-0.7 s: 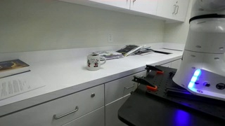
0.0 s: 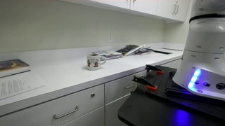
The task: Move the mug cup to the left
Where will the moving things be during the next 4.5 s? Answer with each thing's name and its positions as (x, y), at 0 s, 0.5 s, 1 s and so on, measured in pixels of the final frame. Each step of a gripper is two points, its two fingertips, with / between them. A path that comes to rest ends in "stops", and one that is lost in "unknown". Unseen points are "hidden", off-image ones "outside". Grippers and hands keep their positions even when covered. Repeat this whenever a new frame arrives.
white cartoon mug: (95, 62) (95, 62) (95, 62) (95, 62) (95, 62) (95, 62) (94, 62) (82, 60) (74, 60) (74, 66)
gripper: outside outside (111, 30)/(101, 28) (108, 44)/(97, 44) (107, 48)/(98, 49) (103, 56)/(98, 57) (100, 57)/(99, 57) (92, 50)/(90, 50) (80, 56)/(79, 56) (81, 61)/(80, 61)

